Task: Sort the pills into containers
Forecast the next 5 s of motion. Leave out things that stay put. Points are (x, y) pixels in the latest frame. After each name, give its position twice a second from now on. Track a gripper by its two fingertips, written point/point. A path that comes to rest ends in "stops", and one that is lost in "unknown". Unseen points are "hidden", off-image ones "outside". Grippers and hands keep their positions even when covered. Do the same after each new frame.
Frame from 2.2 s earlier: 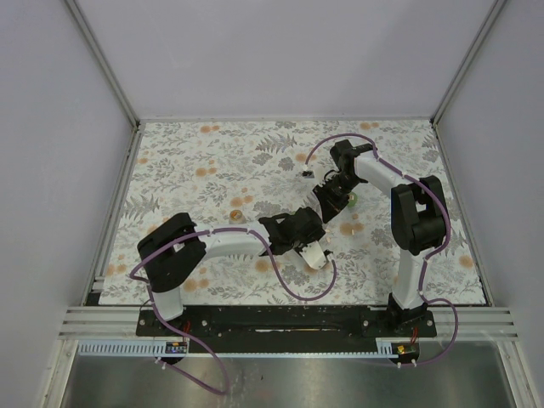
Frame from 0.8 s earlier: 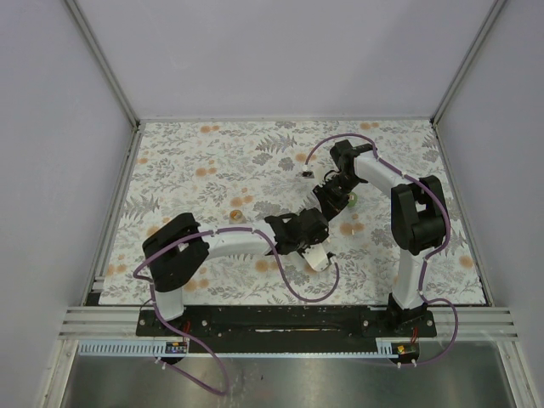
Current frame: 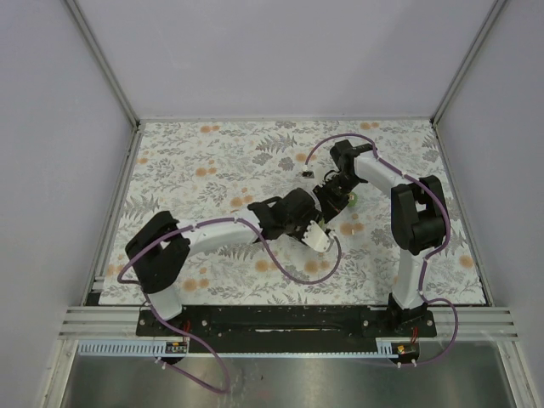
green pill bottle: (314, 221) (300, 212) (297, 212) (294, 212) (291, 211) (289, 210) (287, 210) stops
robot's left gripper: (303, 207)/(296, 221) (291, 203)/(293, 219) (292, 207)/(297, 223) (297, 210)/(300, 225) (293, 210)/(297, 225) (292, 209)/(295, 225) (290, 208)/(294, 224) stops
robot's right gripper: (325, 222)/(325, 221) (325, 222)/(325, 221) (325, 222)/(325, 221) (325, 222)/(326, 222) (325, 223)/(326, 222) (322, 225)/(328, 220) (322, 220)/(330, 212) (337, 217)/(347, 207) (350, 227)/(361, 218) (348, 217)/(362, 208) (341, 200)/(363, 190)

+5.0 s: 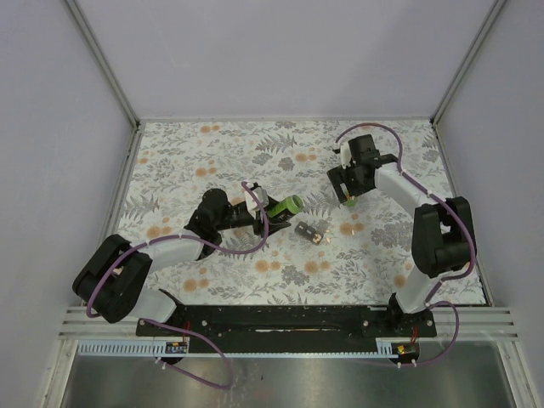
robot's right gripper: (341, 199)/(363, 189) (342, 198)/(363, 189) (342, 202)/(361, 194) (344, 203)/(359, 196) stops

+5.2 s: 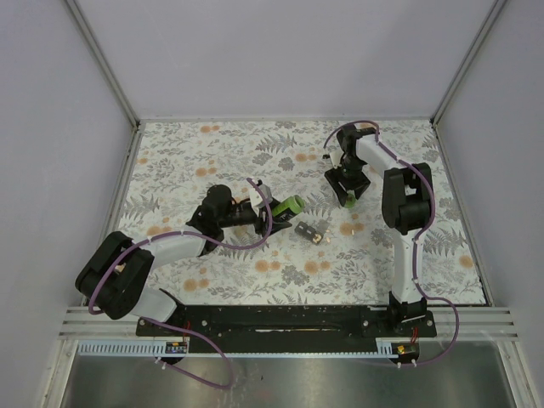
green bottle cap: (350, 200) (350, 200) (349, 201) (349, 201) (347, 202) (345, 202) (341, 197) (335, 188) (330, 180) (314, 177) (305, 187)
robot's right gripper: (342, 206)/(356, 198) (342, 208)/(356, 200) (342, 207)/(356, 199) (343, 207)/(356, 199) (340, 213)/(355, 205) (336, 207)/(351, 202) (335, 207)/(350, 201) (336, 206)/(348, 201) (331, 198)/(343, 194) (315, 182)/(324, 176) (301, 198)/(307, 192)

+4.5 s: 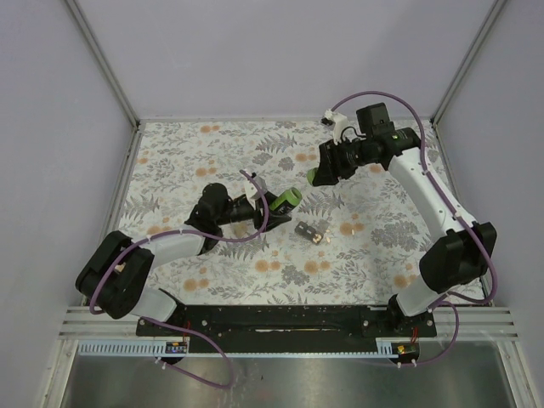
green bottle cap: (314, 177) (305, 188) (299, 196) (298, 199) stops
robot's right gripper: (313, 184)/(322, 177) (301, 199)/(307, 193) (300, 202)/(305, 197) (300, 205)/(305, 200) (300, 205)/(305, 200) (300, 205)/(305, 200) (299, 206)/(304, 202) (298, 206)/(304, 204) (298, 209)/(305, 208) (297, 214)/(308, 212) (303, 211)/(312, 202)

